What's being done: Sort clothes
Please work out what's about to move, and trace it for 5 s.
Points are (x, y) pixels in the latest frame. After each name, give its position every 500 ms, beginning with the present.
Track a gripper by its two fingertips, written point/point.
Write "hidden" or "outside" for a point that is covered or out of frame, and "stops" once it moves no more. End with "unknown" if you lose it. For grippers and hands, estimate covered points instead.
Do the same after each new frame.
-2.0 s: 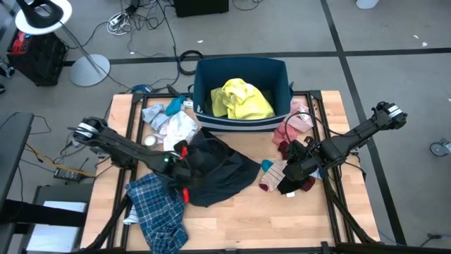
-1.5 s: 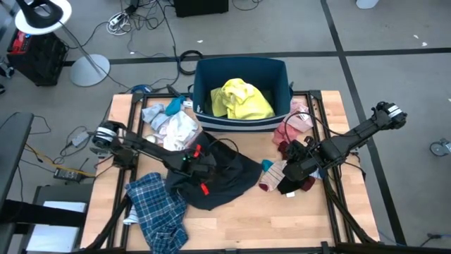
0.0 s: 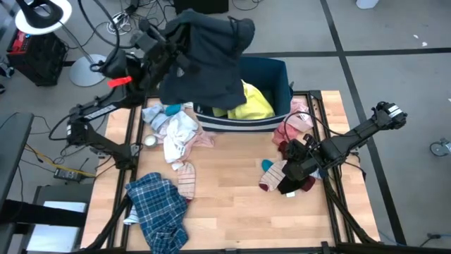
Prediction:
dark navy garment: (207, 62) (225, 75) (232, 95) (234, 101) stops
blue plaid garment: (159, 212) (159, 212) (159, 212) (159, 212) (159, 212) (159, 212) (159, 212) (159, 212) (160, 212) (165, 207) (177, 175)
robot's left gripper: (186, 15)/(186, 15) (221, 31)/(221, 31) (243, 79)/(243, 80) (246, 104)/(248, 107) (241, 94)/(245, 100) (217, 106)/(221, 113) (181, 139)/(186, 146) (161, 168)/(165, 173) (161, 187)/(165, 191) (163, 184)/(163, 184) (170, 156)/(170, 156)

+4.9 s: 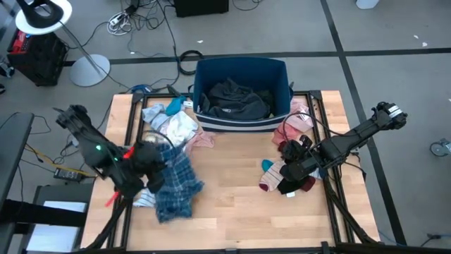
blue plaid garment: (173, 181) (194, 148) (224, 111) (233, 111) (225, 137) stops
robot's left gripper: (168, 164)/(168, 164) (177, 116)/(177, 116) (211, 59)/(211, 59) (240, 44)/(240, 44) (237, 91)/(238, 91) (232, 101)/(236, 106) (225, 88)/(229, 93) (218, 100)/(221, 107) (204, 124)/(207, 132) (191, 148)/(194, 155) (202, 164)/(202, 164)
robot's right gripper: (281, 158)/(283, 154) (281, 156)/(283, 153) (279, 156)/(281, 152) (279, 156)/(280, 153) (279, 157)/(280, 153) (279, 157)/(280, 153) (279, 157)/(280, 153) (278, 158)/(280, 154) (278, 162)/(280, 159) (267, 164)/(269, 161) (241, 169)/(241, 169)

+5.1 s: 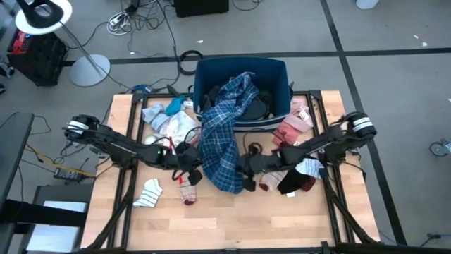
blue plaid garment: (225, 135) (225, 129) (231, 121) (235, 108) (239, 95) (242, 89) (244, 92) (246, 95) (248, 97) (250, 96) (252, 95)
robot's left gripper: (203, 163)/(203, 163) (225, 163)/(225, 163) (234, 126)/(234, 126) (226, 57)/(226, 57) (213, 74)/(213, 74) (198, 96)/(198, 96) (185, 106)/(185, 106) (179, 126)/(179, 126) (180, 137)/(180, 138) (180, 138)/(180, 138) (182, 147)/(182, 147)
robot's right gripper: (234, 170)/(234, 170) (216, 167)/(216, 167) (217, 136)/(217, 136) (231, 50)/(231, 50) (254, 68)/(254, 68) (275, 82)/(275, 82) (265, 88)/(265, 88) (235, 82)/(235, 82) (248, 106)/(248, 106) (265, 89)/(266, 88) (294, 119)/(294, 119)

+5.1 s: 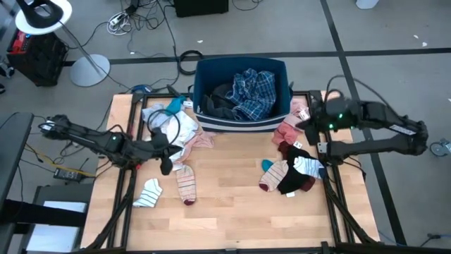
pink striped sock: (274, 175) (274, 175) (274, 175) (273, 175) (269, 176) (257, 144) (245, 112) (238, 93) stops
robot's right gripper: (294, 127)/(295, 127) (290, 147)/(290, 147) (281, 160)/(282, 157) (282, 167)/(285, 163) (275, 162)/(275, 162) (254, 116)/(255, 115) (243, 73)/(244, 72) (252, 79)/(258, 73) (296, 97)/(303, 92) (313, 97)/(322, 94) (303, 115)/(311, 114)

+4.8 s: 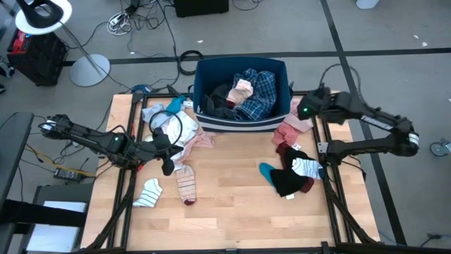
light pink garment: (299, 116) (299, 116) (298, 116) (297, 115) (298, 115) (298, 115) (297, 117) (294, 117) (302, 92) (259, 77) (237, 92)
coral pink garment: (286, 134) (286, 134) (286, 134) (289, 134) (293, 129) (296, 127) (294, 132) (292, 140) stops
robot's right gripper: (313, 108)/(321, 106) (295, 118)/(302, 117) (294, 128)/(300, 127) (304, 123)/(304, 123) (306, 107)/(306, 107) (303, 109)/(303, 109) (302, 109)/(304, 109) (302, 104)/(302, 104) (306, 75)/(306, 75) (265, 55)/(265, 55) (246, 82)/(249, 80)

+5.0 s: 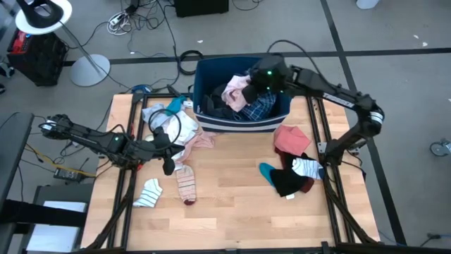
white garment: (179, 135) (179, 135) (179, 135) (179, 135) (180, 134) (180, 134) (189, 128) (208, 107) (222, 75) (228, 81) (227, 95)
robot's left gripper: (185, 147)/(185, 148) (187, 144)/(187, 145) (185, 143)/(186, 145) (185, 139)/(188, 143) (185, 137)/(188, 141) (186, 139)/(186, 139) (186, 118)/(186, 118) (194, 71)/(194, 71) (220, 30)/(220, 30) (229, 62)/(229, 62) (239, 101)/(239, 101)
robot's right gripper: (246, 82)/(249, 80) (259, 87)/(265, 81) (277, 107)/(282, 100) (277, 136)/(283, 129) (267, 158)/(271, 151) (267, 159)/(270, 152) (267, 160)/(271, 152) (264, 160)/(268, 152) stops

